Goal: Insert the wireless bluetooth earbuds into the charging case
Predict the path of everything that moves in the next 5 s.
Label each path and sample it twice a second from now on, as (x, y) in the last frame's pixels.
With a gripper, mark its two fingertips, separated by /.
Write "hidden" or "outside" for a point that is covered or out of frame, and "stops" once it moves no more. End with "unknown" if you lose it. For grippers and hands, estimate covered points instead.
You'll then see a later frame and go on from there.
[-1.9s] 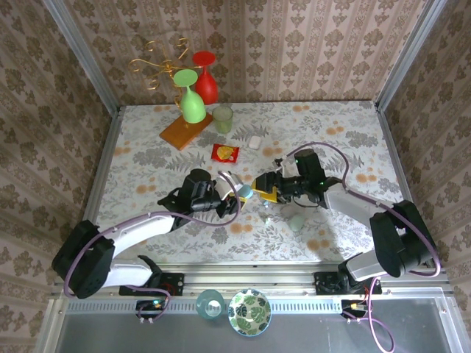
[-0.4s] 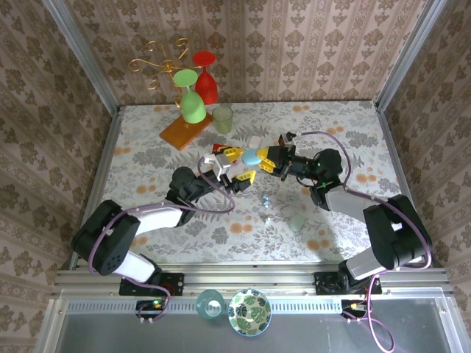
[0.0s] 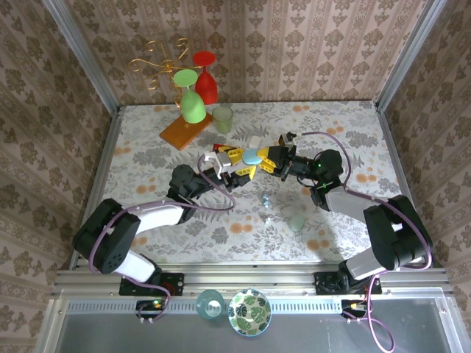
blue earbud charging case: (252, 157) (252, 156) (253, 156) (248, 165) (242, 176) (240, 179) (253, 200) (278, 211) (288, 214) stops
blue earbud: (266, 204) (266, 204) (266, 204) (266, 204) (266, 204) (266, 204) (266, 204) (272, 198) (274, 195) (274, 195) hidden
robot's left gripper: (249, 154)/(255, 166) (251, 154)/(255, 164) (251, 155)/(255, 163) (241, 163)/(245, 170) (238, 177)/(241, 184) (236, 180)/(239, 187) (237, 184)/(240, 190) (230, 172)/(240, 190) (227, 172)/(241, 193) (224, 173)/(239, 195) (220, 174)/(235, 196)
robot's right gripper: (258, 154)/(256, 158) (258, 154)/(257, 157) (259, 152)/(257, 158) (258, 158)/(267, 156) (244, 190)/(254, 170) (245, 187)/(253, 171) (247, 181)/(256, 166) (258, 169)/(273, 159) (287, 193)/(306, 194) (278, 210)/(295, 206) (279, 216)/(290, 209)

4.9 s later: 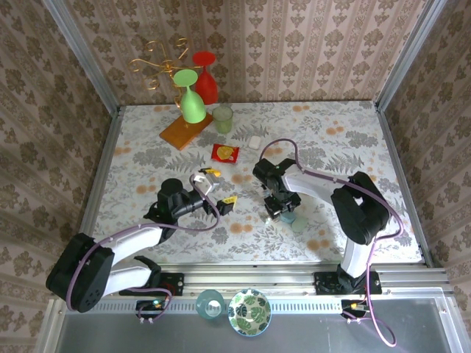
blue earbud charging case: (288, 217) (287, 218) (282, 203) (269, 174) (264, 165) (262, 161) (255, 170) (247, 182) (249, 194) hidden hidden
robot's left gripper: (221, 174)/(236, 196) (220, 174)/(235, 195) (220, 173)/(236, 195) (236, 170)/(253, 191) (251, 158)/(265, 173) (259, 154)/(267, 163) (261, 156)/(265, 161) (242, 180)/(245, 185) (243, 191)/(246, 197) (240, 193)/(242, 199) (239, 183)/(249, 205)
robot's right gripper: (277, 214)/(290, 208) (281, 217)/(290, 211) (278, 202)/(286, 198) (266, 163)/(272, 165) (266, 153)/(268, 156) (265, 154)/(267, 157) (266, 153)/(272, 159) (271, 160)/(282, 167) (273, 164)/(285, 171) (281, 164)/(293, 171) (286, 165)/(299, 172)

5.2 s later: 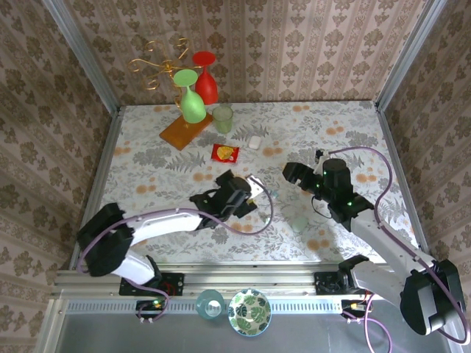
blue earbud charging case: hidden (242, 196) hidden hidden hidden (244, 193) (248, 187) (251, 189) (249, 191) stops
robot's left gripper: (234, 176)/(249, 198) (185, 171)/(211, 180) (173, 173)/(200, 179) (172, 175)/(199, 180) (173, 176)/(199, 181) (174, 175)/(200, 180) (210, 171)/(228, 189) (240, 177)/(243, 200) (246, 187)/(245, 205) (248, 190)/(247, 203) (248, 192)/(247, 201)
robot's right gripper: (286, 166)/(300, 173) (259, 182)/(276, 185) (236, 196)/(250, 196) (230, 197)/(245, 193) (233, 203)/(245, 198) (240, 202)/(247, 198) (253, 187)/(257, 180) (254, 198)/(255, 191) (251, 200)/(252, 192) stops

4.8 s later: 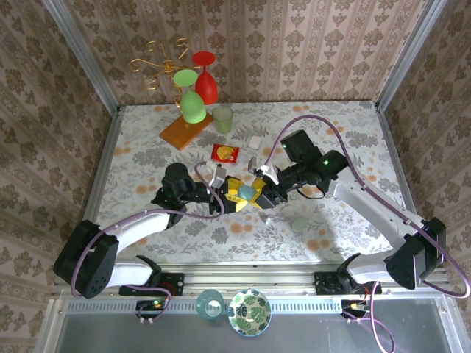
blue earbud charging case: (247, 193) (247, 191) (247, 190) (247, 188) (246, 186) (242, 176) (237, 171) stops
robot's left gripper: (248, 191)/(247, 201) (248, 192)/(247, 201) (247, 189)/(246, 198) (245, 187)/(245, 195) (245, 188)/(244, 196) (239, 177)/(240, 185) (233, 171)/(236, 179) stops
robot's right gripper: (251, 202)/(251, 194) (251, 202)/(252, 194) (250, 199)/(252, 184) (251, 194)/(255, 179) (252, 186)/(258, 171) (257, 179)/(267, 161) (278, 164)/(293, 159) (276, 187)/(284, 188) (272, 189)/(278, 190) (270, 190)/(276, 191) (269, 193)/(275, 194)

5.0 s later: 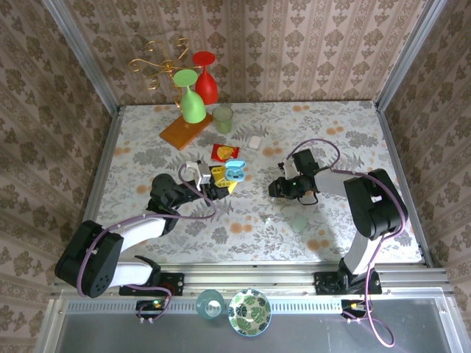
robot's right gripper: (269, 193)/(275, 194) (269, 195)/(273, 196) (268, 196)/(272, 197) (272, 194)/(274, 194) (288, 189)/(292, 189) (291, 194)/(295, 193) (288, 195)/(294, 194) (289, 195)/(293, 194) (281, 194)/(286, 193) stops

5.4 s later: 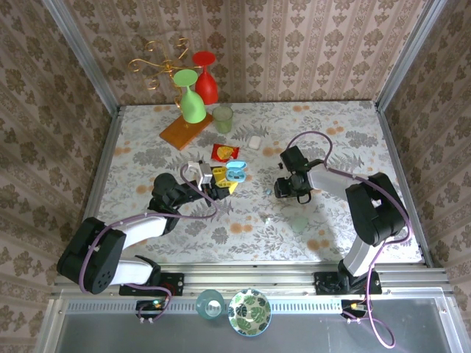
robot's right gripper: (280, 192)/(290, 191) (280, 193)/(287, 193) (278, 197)/(284, 197) (276, 199)/(280, 199) (274, 198)/(277, 199) (274, 198)/(276, 198) (284, 189)/(287, 189) (297, 180)/(300, 180) (300, 178)/(302, 178) (279, 168)/(280, 167) (252, 172)/(253, 171)

